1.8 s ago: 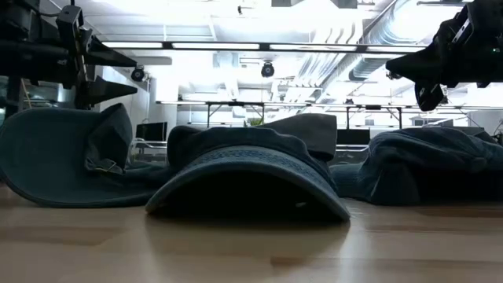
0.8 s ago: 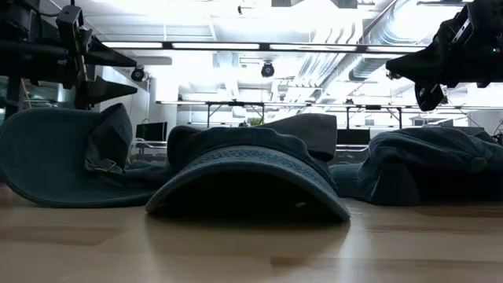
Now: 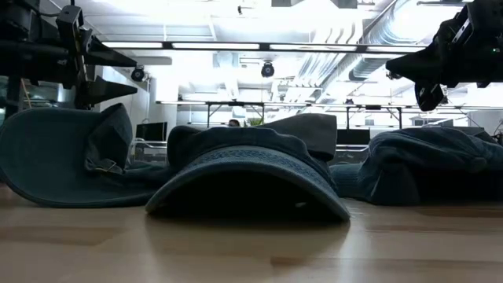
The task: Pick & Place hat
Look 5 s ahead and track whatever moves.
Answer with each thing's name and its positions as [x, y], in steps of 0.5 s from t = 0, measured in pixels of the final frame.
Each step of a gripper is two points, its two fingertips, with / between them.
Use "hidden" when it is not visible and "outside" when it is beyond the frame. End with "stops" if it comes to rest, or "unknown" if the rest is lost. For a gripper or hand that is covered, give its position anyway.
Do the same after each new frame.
robot's left gripper: [135, 91]/[136, 69] [135, 91]/[136, 69] [135, 90]/[136, 68] [135, 90]/[136, 66] [135, 59]/[133, 34] [135, 32]/[134, 8] [156, 27]/[161, 13] [167, 24]/[181, 11] [138, 42]/[163, 32] [118, 60]/[142, 56] [90, 114]/[133, 107]

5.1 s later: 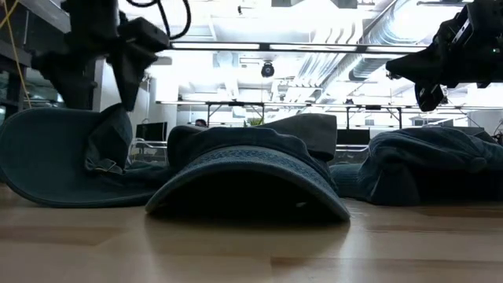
blue cap with metal buckle: [83, 160] [83, 160] [83, 160] [82, 161] [78, 148] [63, 124] [89, 86] [131, 65] [142, 65] [146, 64] [156, 62]
dark blue denim cap: [248, 173] [248, 173] [248, 173] [248, 173] [240, 172] [198, 164] [207, 146] [240, 133] [250, 144] [253, 160] [252, 162]
gray cap: [279, 144] [279, 144] [279, 144] [279, 144] [275, 144] [236, 149] [245, 157] [271, 161] hidden hidden hidden
robot's left gripper: [87, 125]/[132, 116] [79, 156]/[130, 142] [82, 156]/[113, 149] [94, 152]/[95, 152] [99, 140]/[100, 140] [75, 112]/[75, 112] [110, 70]/[110, 70] [153, 47]/[153, 47] [123, 61]/[123, 61] [141, 38]/[141, 38] [143, 35]/[143, 35]

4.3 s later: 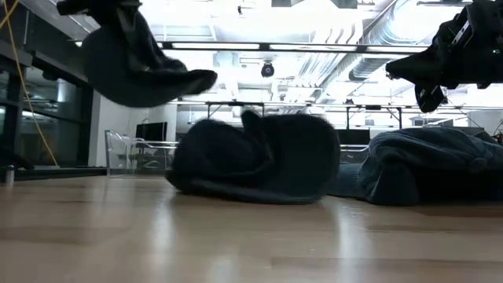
blue cap with metal buckle: [141, 65] [152, 63] [163, 61] [167, 78] [161, 96] [155, 112] [152, 121] [149, 127] [145, 132] [141, 141] [139, 140]
robot's left gripper: [134, 50]/[134, 50] [143, 30]/[143, 30] [152, 43]/[152, 43] [147, 65]/[147, 65] [140, 91]/[140, 91] [130, 105]/[130, 105] [129, 111]/[129, 111] [126, 114]/[126, 114] [124, 117]/[126, 116] [119, 119]/[131, 114] [115, 122]/[135, 113]

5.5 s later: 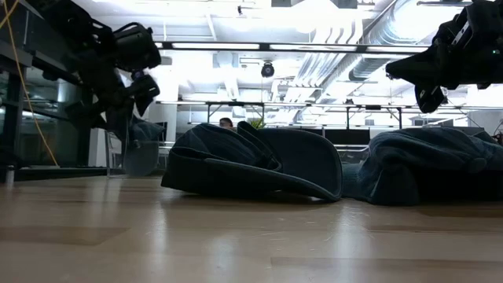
robot's left gripper: [114, 124]/[142, 111] [118, 105]/[147, 93] [131, 88]/[158, 69] [149, 101]/[175, 77] [165, 124]/[192, 93] [180, 133]/[207, 101] [177, 147]/[204, 117] [191, 146]/[214, 116] [199, 156]/[225, 124] [196, 160]/[222, 131] [201, 151]/[210, 142]

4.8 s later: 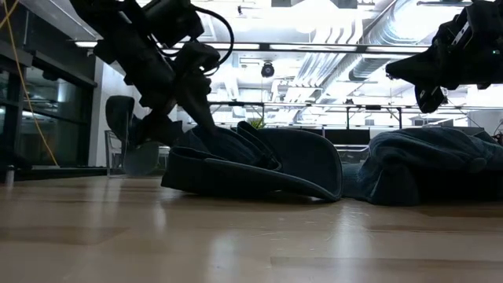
dark blue denim cap: [251, 163] [236, 151] [221, 139] [217, 120] [216, 100] [209, 75] [195, 74] [185, 82] [178, 93] [181, 108] [171, 119]
robot's left gripper: [197, 156]/[214, 137] [206, 146]/[207, 146] [202, 111]/[202, 111] [195, 62]/[195, 62] [196, 56]/[196, 56] [199, 30]/[199, 30] [185, 35]/[185, 35] [175, 50]/[175, 50] [168, 62]/[168, 62] [172, 77]/[172, 77] [164, 83]/[164, 83]

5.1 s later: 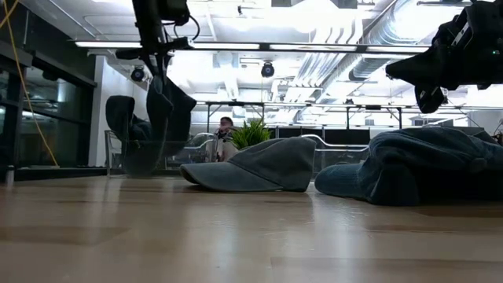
dark blue denim cap: [169, 120] [160, 131] [154, 134] [152, 135] [150, 135] [162, 139] [174, 149] stops
robot's left gripper: [161, 84]/[161, 84] [154, 96]/[154, 96] [143, 102]/[143, 102] [134, 100]/[138, 100] [125, 97]/[134, 97] [132, 81]/[140, 80] [175, 74]/[182, 70] [199, 83]/[206, 78] [226, 82]/[232, 74] [220, 67]/[222, 57] [217, 59]/[220, 49]

